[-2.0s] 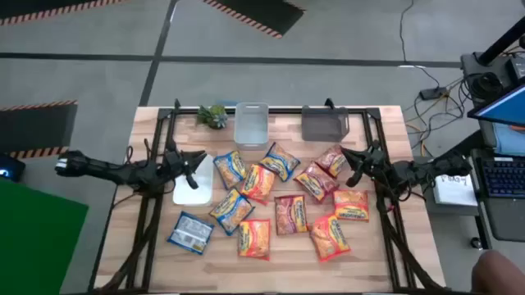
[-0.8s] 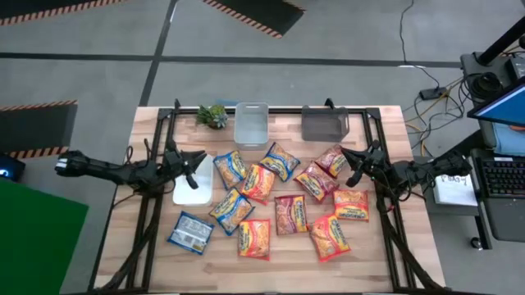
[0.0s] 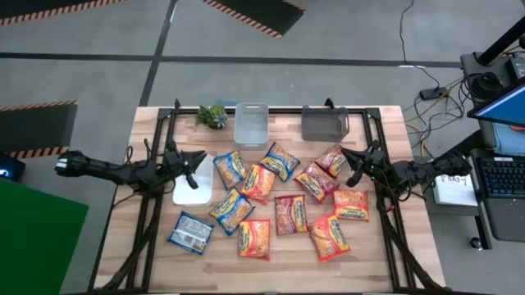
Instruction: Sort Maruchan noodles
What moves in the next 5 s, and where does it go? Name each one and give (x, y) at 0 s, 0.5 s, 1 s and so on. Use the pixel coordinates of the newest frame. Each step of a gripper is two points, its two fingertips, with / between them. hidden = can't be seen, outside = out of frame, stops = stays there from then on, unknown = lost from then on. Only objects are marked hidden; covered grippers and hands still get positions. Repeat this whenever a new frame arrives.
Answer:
robot's left gripper: (206, 152)/(207, 154) (204, 154)/(203, 155) (213, 158)/(212, 160) (247, 164)/(247, 166) (258, 176)/(258, 179) (261, 180)/(261, 183) (265, 163)/(265, 165) (261, 162)/(261, 164) (251, 158)/(251, 161) (242, 155)/(242, 158) (242, 155)/(242, 157)
robot's right gripper: (341, 152)/(341, 152) (341, 152)/(341, 152) (341, 152)/(341, 152) (343, 149)/(343, 149) (339, 146)/(339, 146) (331, 158)/(331, 158) (326, 171)/(326, 171) (313, 170)/(317, 167) (307, 172)/(316, 163) (279, 175)/(285, 165) (276, 171)/(282, 162)

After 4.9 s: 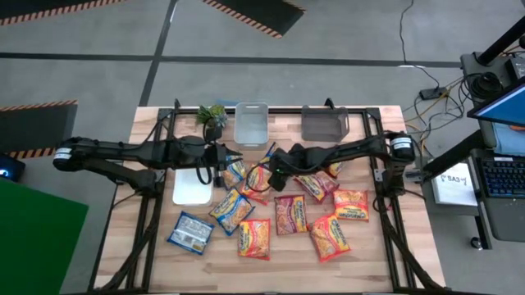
blue noodle packet: (280, 161) (280, 161) (283, 151) (285, 140) (295, 131) (313, 121) (320, 118) (318, 119) (317, 120) hidden (315, 120)
robot's left gripper: (242, 155)/(242, 157) (243, 154)/(243, 157) (244, 153)/(244, 156) (237, 137)/(238, 139) stops
robot's right gripper: (275, 171)/(282, 162) (278, 169)/(281, 164) (280, 165)/(280, 165) (281, 156)/(281, 156) (315, 114)/(315, 114) (324, 112)/(324, 112) (315, 116)/(319, 116) (310, 114)/(314, 114) (310, 118)/(310, 118) (310, 115)/(310, 115) (307, 139)/(307, 139)

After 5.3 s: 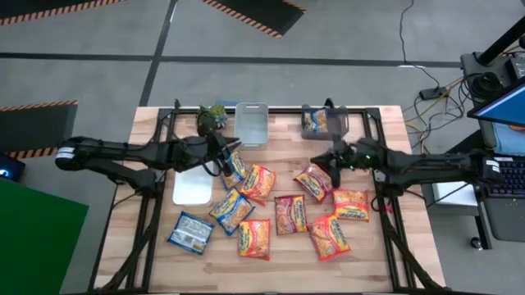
orange noodle packet: (258, 184) (258, 184) (258, 184) (258, 184) (258, 184) (258, 183) (261, 181) (264, 167) (263, 137) (247, 122) (250, 125)
robot's left gripper: (240, 140)/(241, 142) (256, 155)/(256, 156) (248, 176)/(249, 178) (248, 176)/(253, 182) (246, 169)/(256, 176) (250, 172)/(258, 177) (255, 175)/(256, 175) (267, 164)/(267, 164) (264, 131)/(264, 131) (242, 109)/(242, 109) (249, 112)/(249, 112)
robot's right gripper: (312, 160)/(312, 160) (328, 161)/(328, 161) stops

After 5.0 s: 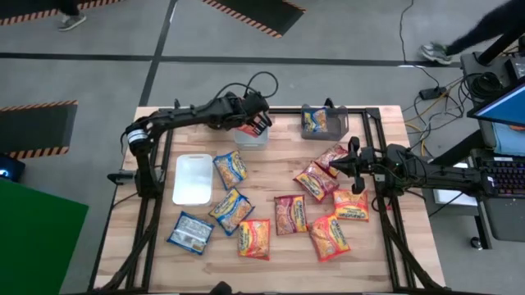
blue noodle packet: (231, 211) (231, 211) (231, 211) (231, 211) (231, 211) (231, 211) (232, 210) hidden hidden (274, 191) (277, 197)
robot's left gripper: (249, 112)/(249, 112) (251, 113)/(251, 113) (247, 113)/(252, 116) (247, 157)/(250, 163) (245, 187)/(252, 197) (241, 200)/(248, 210) (241, 201)/(246, 208) (252, 193)/(252, 194) (272, 194)/(272, 194) (278, 195)/(278, 195) (281, 201)/(281, 201)
robot's right gripper: (327, 165)/(327, 165) (327, 163)/(327, 163) (328, 159)/(328, 159) (329, 158)/(329, 158) (329, 158)/(329, 158) (329, 157)/(329, 157) (329, 157)/(329, 157) (329, 157)/(329, 157) (327, 159)/(327, 157) (313, 180)/(310, 168) (309, 196)/(305, 184)

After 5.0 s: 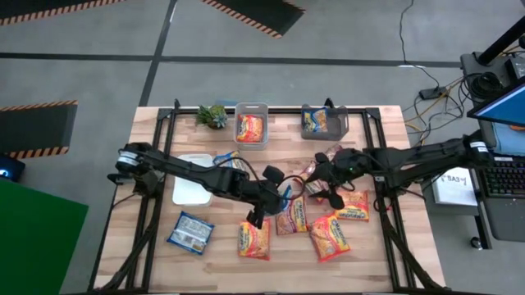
blue noodle packet: (277, 197) (281, 204) (285, 206) (291, 191) (297, 177) (314, 144) (329, 118) (335, 111) (335, 110) (332, 114) (334, 116)
robot's left gripper: (281, 201)/(281, 201) (285, 205)/(285, 205) (288, 207)/(288, 207) (285, 206)/(285, 206) (275, 185)/(273, 193) (267, 179)/(266, 188) (256, 165)/(257, 174) (250, 156)/(252, 164) stops
robot's right gripper: (309, 196)/(305, 184) (300, 204)/(295, 193) (294, 214)/(287, 203) (289, 212)/(289, 211) (293, 179)/(293, 179) (325, 136)/(325, 135) (339, 122)/(339, 122) (341, 116)/(341, 116) (340, 113)/(340, 113) (333, 115)/(334, 115) (336, 115)/(342, 115)

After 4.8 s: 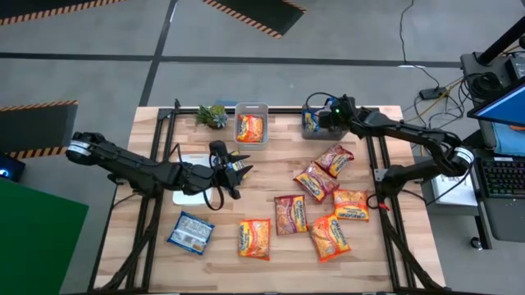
robot's left gripper: (250, 156)/(252, 164) (250, 156)/(252, 164) (250, 155)/(253, 163) (261, 167)/(263, 175) (281, 173)/(283, 181) (286, 175)/(288, 183) (289, 170)/(293, 182) (303, 172)/(308, 182) (304, 176)/(308, 186) (304, 180)/(305, 183) (304, 183)/(304, 183)
robot's right gripper: (333, 114)/(337, 114) (337, 113)/(345, 113) (326, 141)/(332, 137) (315, 174)/(316, 174) (326, 182)/(326, 182) (317, 181)/(317, 181) (326, 185)/(326, 185) (327, 184)/(327, 184) (325, 181)/(325, 181) (322, 180)/(322, 180) (313, 174)/(313, 174)

